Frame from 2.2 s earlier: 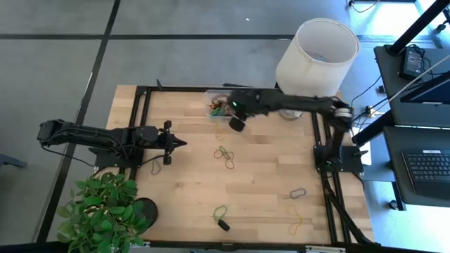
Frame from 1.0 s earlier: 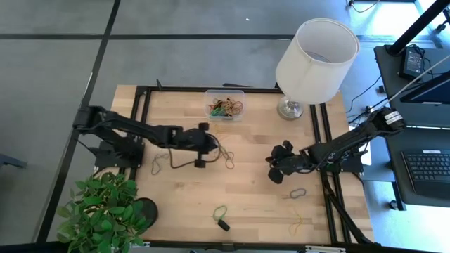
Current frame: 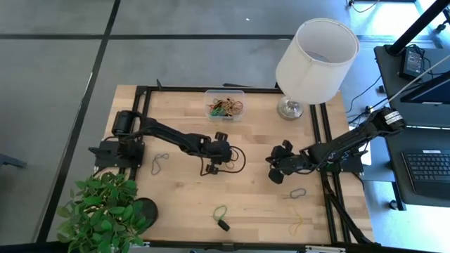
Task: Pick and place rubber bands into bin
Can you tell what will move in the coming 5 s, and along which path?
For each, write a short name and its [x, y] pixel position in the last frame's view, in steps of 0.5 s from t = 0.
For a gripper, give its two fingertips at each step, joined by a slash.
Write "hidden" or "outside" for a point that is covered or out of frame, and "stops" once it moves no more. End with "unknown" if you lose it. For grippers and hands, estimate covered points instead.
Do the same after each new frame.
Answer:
red rubber band: [225, 159] [226, 159] [226, 156] [224, 143] [222, 114] [228, 108] stops
robot's left gripper: [227, 152]/[226, 157] [226, 155]/[226, 156] [228, 151]/[228, 151] [224, 133]/[224, 133] [220, 98]/[220, 98] [221, 102]/[221, 102] [223, 105]/[224, 107] [221, 107]/[221, 111] [220, 111]/[220, 111] [201, 129]/[201, 129] [192, 132]/[192, 132]
robot's right gripper: [266, 161]/[266, 160] [266, 161]/[266, 160] [266, 161]/[266, 160] [266, 161]/[266, 160] [266, 161]/[266, 160] [265, 160]/[266, 159] [265, 160]/[266, 159] [265, 160]/[266, 159] [265, 160]/[266, 159] [259, 156]/[259, 156] [229, 155]/[229, 154]

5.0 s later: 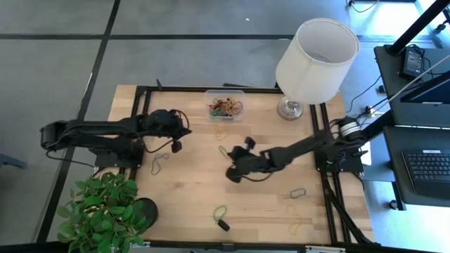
olive green rubber band: [225, 152] hidden hidden hidden hidden hidden hidden [226, 107] stops
robot's left gripper: [192, 132]/[192, 132] [190, 134]/[190, 134] [190, 134]/[190, 134] [190, 134]/[190, 134] [190, 134]/[190, 134] [190, 134]/[190, 134] [190, 134]/[190, 134] [191, 135]/[191, 136] [200, 134]/[200, 134] [222, 134]/[222, 135] [219, 130]/[221, 135]
robot's right gripper: [229, 155]/[229, 154] [224, 155]/[227, 151] [226, 156]/[227, 154] [226, 138]/[226, 138] [225, 100]/[225, 100] [228, 103]/[228, 103] [227, 104]/[230, 101] [232, 108]/[235, 105] [246, 132]/[247, 130] [260, 153]/[260, 152] [260, 153]/[260, 152]

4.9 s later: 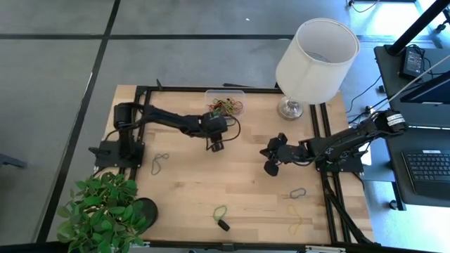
robot's left gripper: [220, 131]/[221, 135] [219, 135]/[219, 136] [219, 134]/[219, 135] [222, 102]/[222, 102] [222, 104]/[222, 104] [221, 104]/[222, 108] [212, 110]/[212, 111] [198, 141]/[198, 141] [191, 145]/[191, 145] stops
robot's right gripper: [260, 153]/[261, 152] [260, 153]/[260, 152] [260, 153]/[260, 152] [260, 153]/[260, 152] [260, 153]/[260, 152] [260, 153]/[260, 152] [260, 153]/[260, 152] [261, 153]/[262, 153] [271, 168]/[271, 168] [291, 194]/[292, 193] [301, 208]/[303, 204]

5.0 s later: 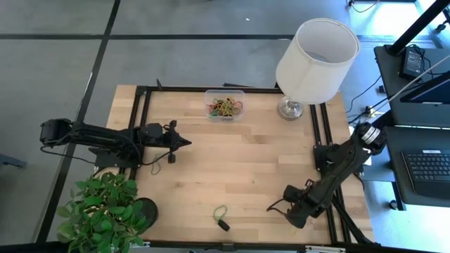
robot's left gripper: [192, 143]/[192, 143] [192, 143]/[192, 143] [191, 144]/[191, 144] [192, 143]/[192, 143] [192, 143]/[192, 143] [192, 143]/[192, 143] [192, 143]/[192, 143] [192, 143]/[192, 143] [194, 147]/[194, 147] [208, 157]/[208, 157] [220, 183]/[220, 184]
robot's right gripper: [301, 208]/[303, 204] [297, 199]/[299, 194] [295, 197]/[295, 196] [271, 178]/[271, 178] [230, 132]/[230, 132] [220, 106]/[220, 106] [226, 108]/[228, 105] [229, 109]/[233, 104] [237, 132]/[238, 129] [258, 164]/[258, 164] [261, 166]/[261, 166]

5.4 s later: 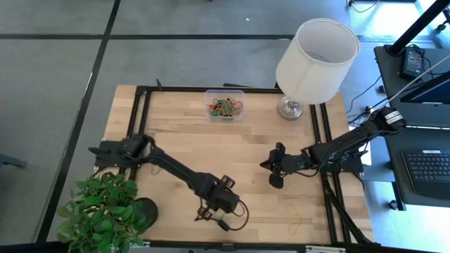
robot's left gripper: [223, 198]/[220, 203] [226, 205]/[222, 209] [229, 210]/[226, 214] [223, 204]/[223, 204] [220, 196]/[220, 196] [225, 196]/[225, 196] [226, 205]/[224, 209] [226, 208]/[224, 211] [224, 197]/[224, 197] [233, 153]/[233, 153] [227, 190]/[225, 192]
robot's right gripper: [260, 166]/[261, 165] [260, 166]/[261, 165] [260, 166]/[261, 165] [263, 176]/[263, 175] [265, 180]/[265, 179] stops

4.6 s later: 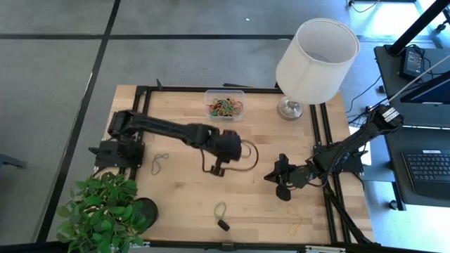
bright green rubber band: [220, 211] hidden hidden hidden [226, 143] [226, 130] [227, 117] [227, 109] stops
robot's left gripper: [233, 158]/[233, 158] [227, 196]/[225, 199] [226, 206]/[223, 210] [228, 182]/[228, 182] [230, 118]/[230, 118] [223, 101]/[224, 101] [221, 99]/[223, 105] [217, 122]/[218, 123] [202, 153]/[202, 153] [198, 156]/[198, 157] [197, 157]/[197, 157]
robot's right gripper: [265, 180]/[265, 178] [265, 180]/[265, 178] [265, 180]/[265, 179] [265, 180]/[265, 179] [265, 179]/[265, 178] [264, 178]/[265, 177] [265, 178]/[265, 177] [264, 179]/[264, 178] [254, 184]/[254, 183] [230, 191]/[230, 190] [223, 215]/[221, 208]

